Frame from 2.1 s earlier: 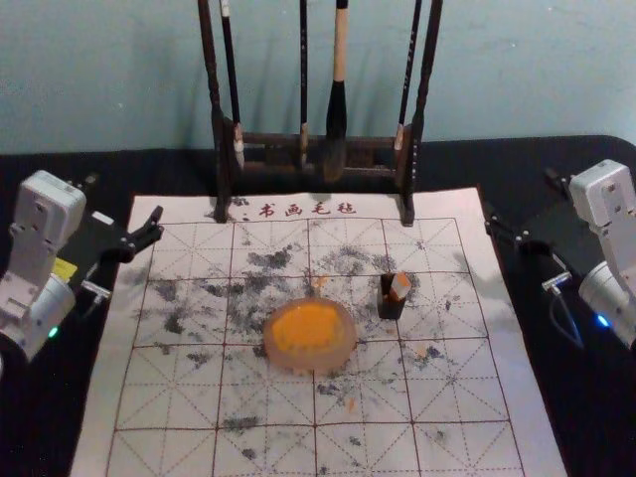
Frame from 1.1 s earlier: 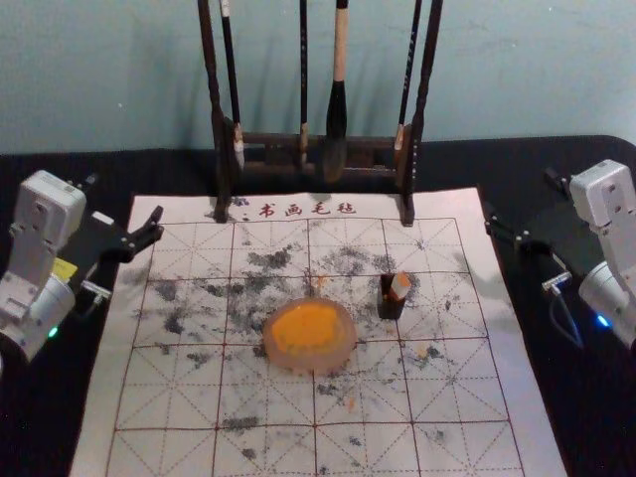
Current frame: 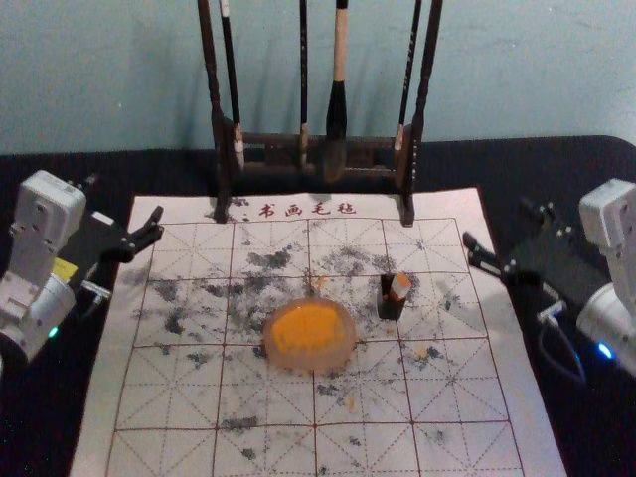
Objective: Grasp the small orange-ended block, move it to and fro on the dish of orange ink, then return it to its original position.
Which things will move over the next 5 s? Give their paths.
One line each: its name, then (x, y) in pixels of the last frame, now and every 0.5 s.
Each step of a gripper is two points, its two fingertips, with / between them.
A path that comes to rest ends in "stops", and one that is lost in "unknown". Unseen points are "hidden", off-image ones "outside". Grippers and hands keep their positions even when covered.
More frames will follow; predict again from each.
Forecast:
small orange ink stick: (396, 292) (396, 292) (396, 292) (396, 292) (396, 292) (396, 292) (399, 284) (401, 275) (402, 261) (373, 242) (328, 254)
robot's right gripper: (466, 236)/(520, 202) (426, 308)/(472, 265) (390, 316)/(435, 272) (371, 301)/(416, 260) (371, 301)/(415, 260) (378, 292)/(406, 267) (391, 284)/(399, 277) (392, 280)/(399, 274) (402, 248)/(409, 242) (377, 225)/(383, 218) (320, 239)/(325, 232)

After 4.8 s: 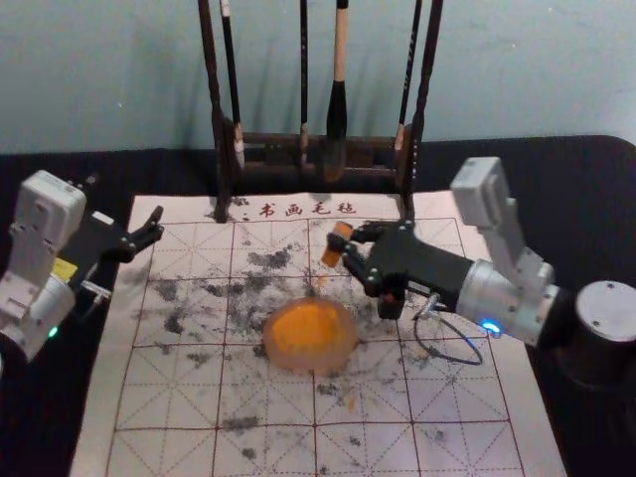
small orange ink stick: (337, 244) (315, 267) (311, 286) (310, 296) (317, 297) (329, 304) (322, 320) (302, 325) (288, 313) (300, 298) (320, 295)
robot's right gripper: (336, 232)/(342, 224) (308, 255)/(314, 248) (301, 277)/(305, 270) (301, 286)/(305, 278) (307, 284)/(312, 276) (322, 292)/(326, 285) (317, 306)/(321, 298) (294, 315)/(298, 306) (278, 304)/(282, 296) (292, 286)/(296, 278) (313, 284)/(318, 276)

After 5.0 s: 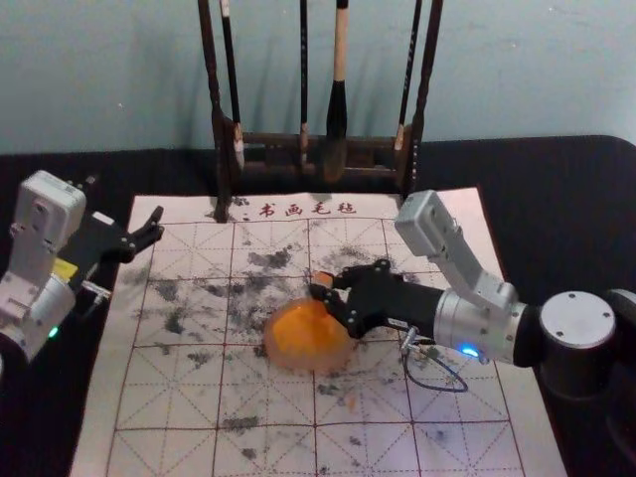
small orange ink stick: (320, 295) (322, 310) (307, 328) (293, 316) (297, 299) (318, 292) (333, 296) (333, 306) (321, 315) (302, 322) (302, 314)
robot's right gripper: (313, 284)/(318, 276) (319, 299)/(324, 291) (298, 318)/(302, 310) (280, 308)/(285, 300) (289, 287)/(294, 280) (311, 280)/(317, 273) (327, 281)/(332, 274) (328, 294)/(333, 286) (317, 310)/(322, 302) (295, 312)/(300, 304) (282, 300)/(287, 293)

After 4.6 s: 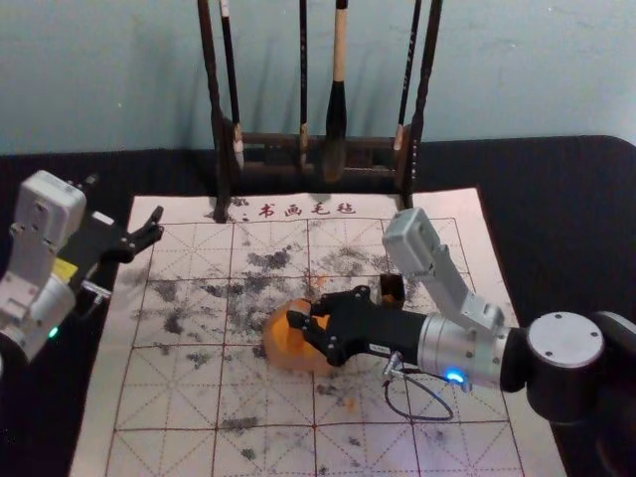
small orange ink stick: (298, 324) (302, 312) (307, 300) (310, 290) (320, 271) (376, 243) (383, 252) (391, 261) (395, 268) (393, 274) (392, 281)
robot's right gripper: (290, 312)/(295, 304) (282, 296)/(287, 288) (296, 281)/(302, 274) (303, 279)/(308, 272) (314, 259)/(319, 252) (370, 232)/(377, 225) (398, 242)/(405, 235) (398, 259)/(405, 253) (390, 255)/(397, 249) (390, 257)/(397, 251) (387, 268)/(394, 262)

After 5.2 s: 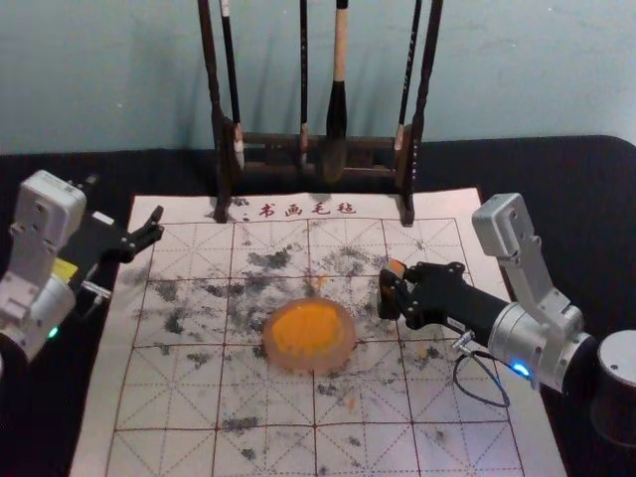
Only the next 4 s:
robot's right gripper: (385, 270)/(392, 264) (384, 274)/(391, 268) (376, 278)/(395, 261) (365, 287)/(405, 253) (375, 239)/(424, 201) (432, 232)/(490, 202) (437, 248)/(493, 218) stops

